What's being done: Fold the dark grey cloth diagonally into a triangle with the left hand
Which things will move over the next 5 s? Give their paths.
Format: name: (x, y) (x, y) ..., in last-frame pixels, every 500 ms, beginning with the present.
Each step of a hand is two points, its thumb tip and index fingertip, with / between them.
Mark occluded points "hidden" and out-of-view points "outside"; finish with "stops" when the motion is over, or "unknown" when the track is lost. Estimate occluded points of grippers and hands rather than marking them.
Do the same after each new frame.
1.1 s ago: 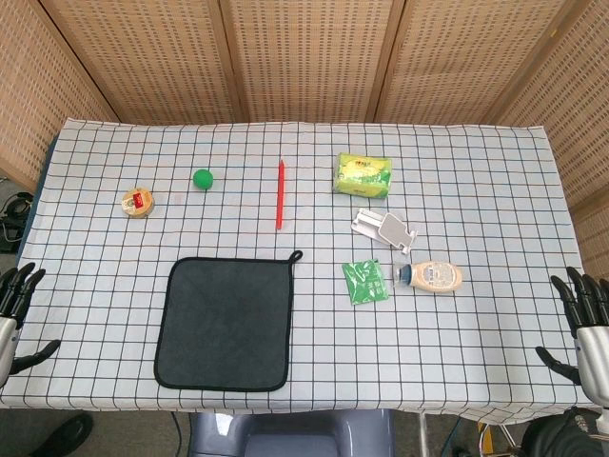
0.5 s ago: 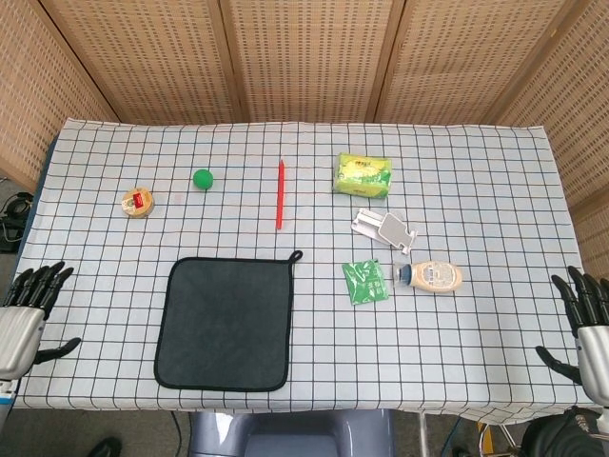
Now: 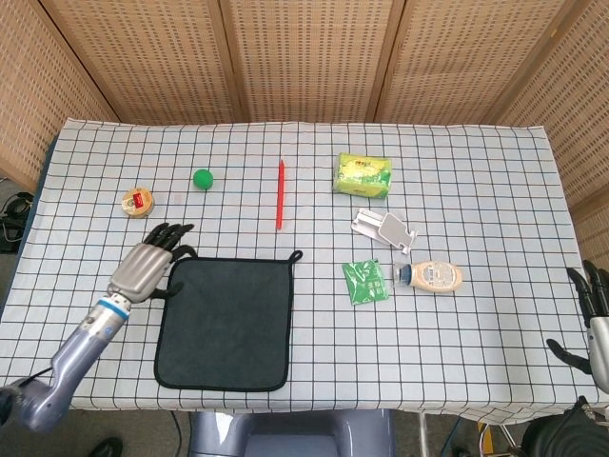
dark grey cloth with yellow underside: (226, 324) (226, 324) (226, 324) (226, 324) (225, 325) (225, 325) (223, 328) (218, 332) (213, 337) (209, 340) (206, 342)
left robot hand: (182, 285)/(196, 256) (242, 268)/(255, 248) (270, 273)/(284, 253) (282, 271)/(289, 263) (282, 271)/(287, 266) (278, 271)/(283, 267) (249, 290)/(255, 287) (215, 327)/(221, 322) (192, 350)/(198, 345) (177, 364)/(183, 359) (164, 372)/(170, 368)
right robot hand: (548, 341)/(568, 269) (559, 333)/(584, 262) (565, 331)/(594, 261) (571, 331)/(602, 260) (570, 332)/(602, 260) (567, 332)/(599, 260) (562, 334)/(592, 263) (559, 336)/(586, 265) stops

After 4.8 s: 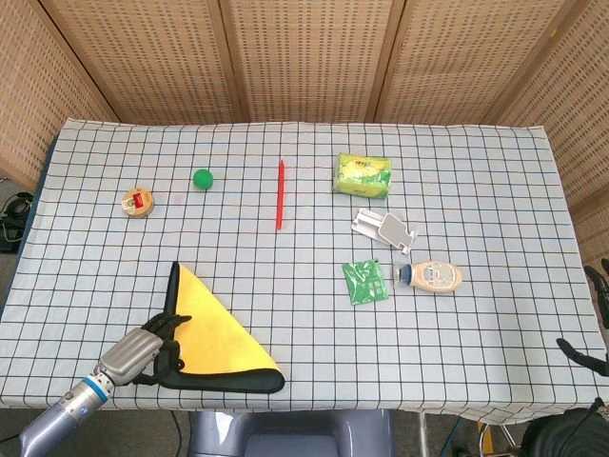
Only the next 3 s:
left robot hand: (169, 370)/(175, 366) (157, 375)/(163, 370) (153, 377)/(157, 372) (151, 377)/(155, 372) (149, 383)/(167, 353) (136, 387)/(156, 336) (99, 372)/(106, 309)

